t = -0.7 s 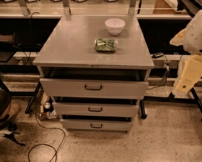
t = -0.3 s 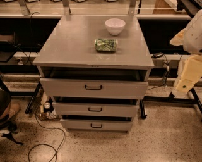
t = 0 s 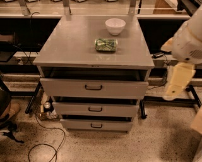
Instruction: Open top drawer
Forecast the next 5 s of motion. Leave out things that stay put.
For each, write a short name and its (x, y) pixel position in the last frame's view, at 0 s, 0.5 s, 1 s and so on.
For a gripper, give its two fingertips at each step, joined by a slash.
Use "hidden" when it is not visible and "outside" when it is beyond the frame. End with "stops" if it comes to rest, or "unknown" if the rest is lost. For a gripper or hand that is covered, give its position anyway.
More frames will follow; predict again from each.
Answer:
grey top drawer: (94, 84) (94, 84) (94, 84) (94, 84) (94, 84) (94, 84) (94, 84) (94, 85) (94, 87) (93, 90) (93, 91)
cardboard box: (201, 136) (198, 135) (192, 126) (183, 113) (181, 110) (181, 112) (180, 113) (181, 117) (186, 126) (192, 138) (193, 143)
black wheeled stand: (177, 89) (177, 89) (177, 89) (177, 89) (177, 89) (179, 89) (181, 89) (185, 95) (187, 106) (188, 120) (188, 125)
robot gripper: (167, 98)/(161, 49) (143, 107)/(138, 63) (130, 112)/(126, 71) (123, 113)/(121, 75) (118, 110)/(117, 76) (115, 106)/(116, 77) (112, 101)/(115, 78) (112, 96)/(115, 82) (113, 95)/(115, 86) (113, 99)/(115, 91) (114, 101)/(116, 93)

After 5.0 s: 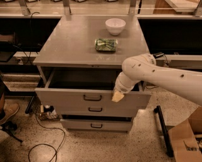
grey top drawer: (93, 91) (93, 91) (93, 92) (93, 95) (92, 97) (91, 103) (91, 107) stops
cardboard box: (193, 143) (196, 152) (196, 155) stops
black wheeled stand: (188, 125) (186, 138) (185, 142) (185, 142) (185, 142) (185, 142) (185, 142) (185, 142) (185, 142) hidden hidden
robot gripper: (114, 101)/(116, 93) (113, 101)/(115, 94) (113, 103)/(115, 96) (113, 107)/(115, 99) (113, 110)/(115, 103) (109, 126)/(112, 117) (109, 135)/(112, 125) (109, 141)/(114, 127) (106, 151)/(120, 119) (107, 154)/(129, 109) (119, 137)/(142, 96)

